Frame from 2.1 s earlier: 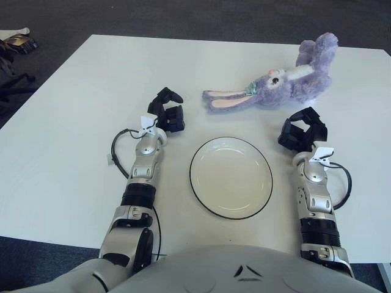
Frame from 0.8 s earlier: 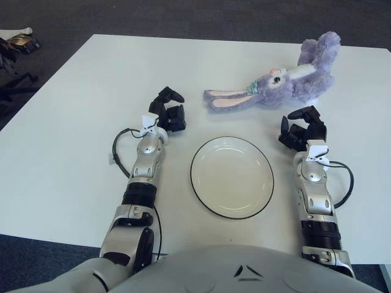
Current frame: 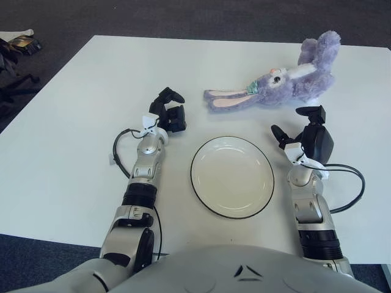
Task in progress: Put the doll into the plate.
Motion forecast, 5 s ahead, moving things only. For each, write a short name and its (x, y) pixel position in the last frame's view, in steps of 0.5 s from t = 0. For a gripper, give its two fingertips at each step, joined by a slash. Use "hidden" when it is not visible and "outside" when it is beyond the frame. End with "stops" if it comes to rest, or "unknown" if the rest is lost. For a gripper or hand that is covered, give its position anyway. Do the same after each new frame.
right gripper: (272, 126)/(296, 110) (273, 127)/(302, 105) (273, 129)/(307, 99) (276, 130)/(305, 95) (279, 130)/(304, 90) (280, 129)/(300, 84) (281, 125)/(295, 77) (282, 122)/(289, 70) (284, 117)/(290, 67) (286, 112)/(291, 63) (288, 109)/(292, 61)

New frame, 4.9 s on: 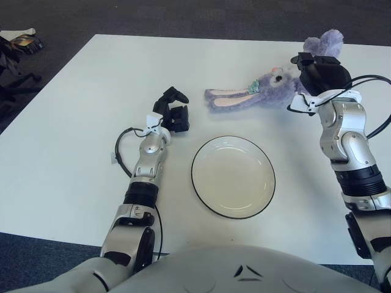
right gripper: (288, 109)/(291, 60) (290, 108)/(295, 62) (291, 108)/(299, 64) (293, 106)/(300, 65) (293, 104)/(299, 63) (292, 100)/(297, 60) (291, 96)/(296, 56) (291, 93)/(294, 51) (289, 91)/(296, 45) (289, 92)/(293, 47) (291, 97)/(288, 56)

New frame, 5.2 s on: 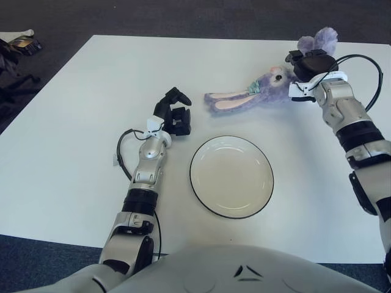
purple plush rabbit doll: (285, 80) (285, 80) (285, 80) (284, 80) (285, 81) (288, 82) (290, 80) (287, 77) (278, 73) (264, 76) (250, 83)
left gripper: (189, 109)/(191, 104) (189, 108)/(191, 104) (189, 109)/(192, 104) (189, 109)/(191, 103) (189, 109)/(192, 103) (189, 109)/(192, 103) (189, 109)/(191, 104) (188, 108)/(190, 103) (189, 107)/(191, 102) (188, 106)/(189, 101) (182, 104)/(184, 98)
right gripper: (291, 99)/(286, 59) (289, 103)/(285, 64) (287, 104)/(286, 65) (285, 105)/(287, 66) (285, 104)/(290, 67) (287, 102)/(293, 69) (293, 101)/(297, 69) (292, 100)/(296, 66) (286, 97)/(287, 59) (278, 96)/(274, 55) (272, 98)/(262, 55)

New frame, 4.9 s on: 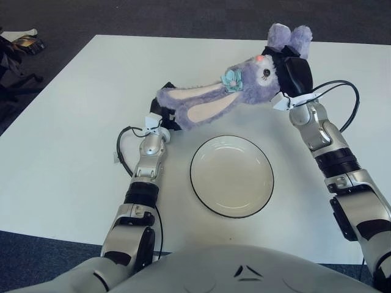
purple plush rabbit doll: (254, 81) (238, 93) (223, 115) (213, 134) (210, 148) (208, 162) (207, 170) (208, 171) (207, 170) (204, 167) (202, 172)
right gripper: (274, 96)/(265, 54) (265, 103)/(250, 58) (261, 117)/(239, 71) (258, 128)/(232, 83) (259, 138)/(230, 92) (259, 148)/(228, 101) (260, 155)/(228, 107) (261, 158)/(230, 109) (261, 162)/(230, 112) (259, 165)/(231, 112) (259, 167)/(228, 114)

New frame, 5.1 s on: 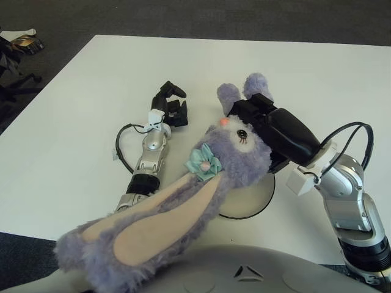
purple plush rabbit doll: (202, 173) (206, 172) (210, 177) (208, 181) (207, 175) (205, 172) (205, 170) (207, 172) (208, 172) stops
left gripper: (185, 100)/(186, 96) (186, 100)/(187, 96) (186, 97)/(187, 93) (189, 94)/(190, 90) (193, 90)/(194, 86) (195, 86)/(196, 82) (195, 83)/(196, 78) (195, 80)/(195, 77) (194, 76)/(195, 72) (195, 73)/(196, 70) (197, 69)/(197, 66)
right gripper: (258, 167)/(228, 115) (261, 170)/(233, 115) (270, 163)/(241, 114) (276, 150)/(246, 108) (277, 138)/(250, 89) (275, 132)/(254, 80) (274, 125)/(259, 72) (278, 111)/(274, 61) (286, 91)/(296, 48) (294, 80)/(309, 47) (305, 72)/(319, 49)

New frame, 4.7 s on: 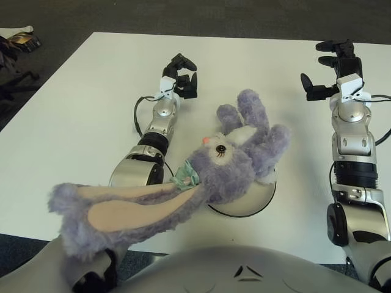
purple plush rabbit doll: (210, 170) (210, 169) (210, 169) (210, 168) (209, 170) (208, 172) (208, 176) (206, 180) stops
left gripper: (195, 72)/(197, 70) (197, 67)/(198, 64) (199, 65)/(199, 62) (200, 63)/(201, 60) (198, 63)/(199, 60) (195, 64)/(196, 61) (189, 70)/(191, 66) (185, 77)/(188, 73) (183, 86)/(187, 82) (182, 91)/(185, 87) (181, 94)/(184, 90)
right gripper: (302, 74)/(316, 47) (308, 70)/(321, 50) (311, 66)/(322, 54) (314, 63)/(322, 58) (316, 66)/(320, 64) (317, 74)/(317, 72) (310, 88)/(309, 85) (302, 99)/(302, 96) (294, 107)/(295, 104) (293, 111)/(293, 107) (293, 113)/(294, 109)

